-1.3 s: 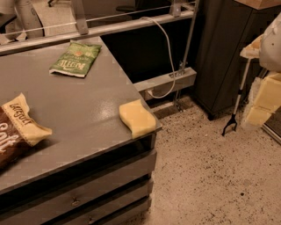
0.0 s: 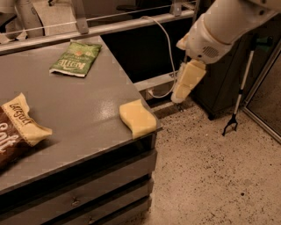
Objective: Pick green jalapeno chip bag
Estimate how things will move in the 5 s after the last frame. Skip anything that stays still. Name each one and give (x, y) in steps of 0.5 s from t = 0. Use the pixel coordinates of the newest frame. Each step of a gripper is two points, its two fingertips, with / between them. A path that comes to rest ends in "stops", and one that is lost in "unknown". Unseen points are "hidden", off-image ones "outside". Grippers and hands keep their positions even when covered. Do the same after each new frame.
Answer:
green chip bag: (76, 59) (76, 59) (76, 59) (76, 59) (76, 59) (76, 59) (76, 59) (76, 59) (74, 58) (72, 58) (70, 60)
gripper with yellow fingers: (176, 102)/(174, 90) (145, 91)/(145, 80) (133, 86)/(133, 75) (119, 83)/(122, 71) (104, 77)/(108, 65) (93, 68)/(97, 58) (85, 67)/(88, 55) (79, 68)/(83, 54) (79, 64)/(82, 55) (80, 61)/(82, 56) (80, 60)/(81, 57)

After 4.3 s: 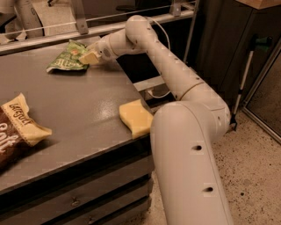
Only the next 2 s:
green chip bag: (72, 58) (71, 59) (70, 60) (72, 56) (77, 46)
gripper with yellow fingers: (80, 61)/(82, 56) (80, 60)/(81, 57) (80, 60)/(81, 57) (82, 55)/(83, 52) (86, 41)/(87, 37)

